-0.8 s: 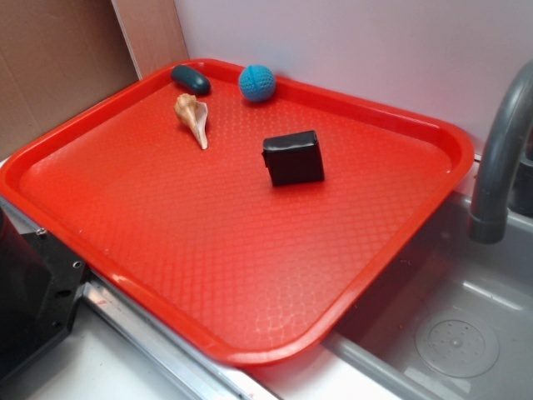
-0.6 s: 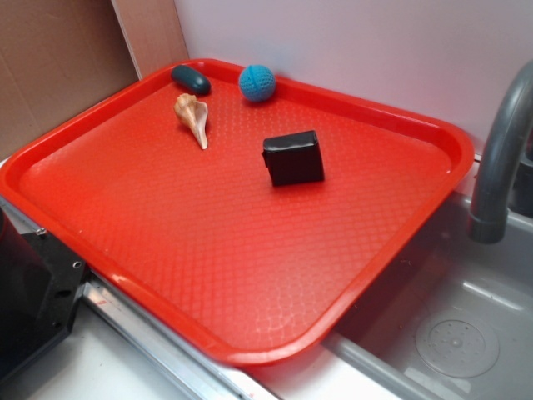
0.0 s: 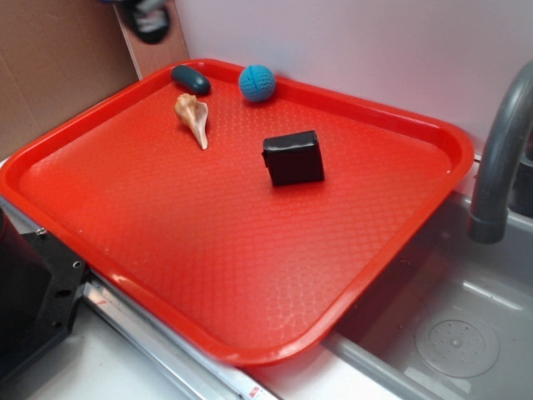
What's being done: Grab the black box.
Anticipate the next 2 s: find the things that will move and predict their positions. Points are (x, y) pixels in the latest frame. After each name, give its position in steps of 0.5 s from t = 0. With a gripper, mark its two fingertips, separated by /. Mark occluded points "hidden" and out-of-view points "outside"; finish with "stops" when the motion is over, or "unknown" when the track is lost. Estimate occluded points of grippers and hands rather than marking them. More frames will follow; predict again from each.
black box: (293, 158) (293, 158) (296, 157) (297, 146) (250, 105)
robot's right gripper: (132, 5)/(168, 34) (268, 71)/(298, 101) (285, 129)/(297, 161) (288, 157)/(299, 179) (259, 145)/(271, 164)

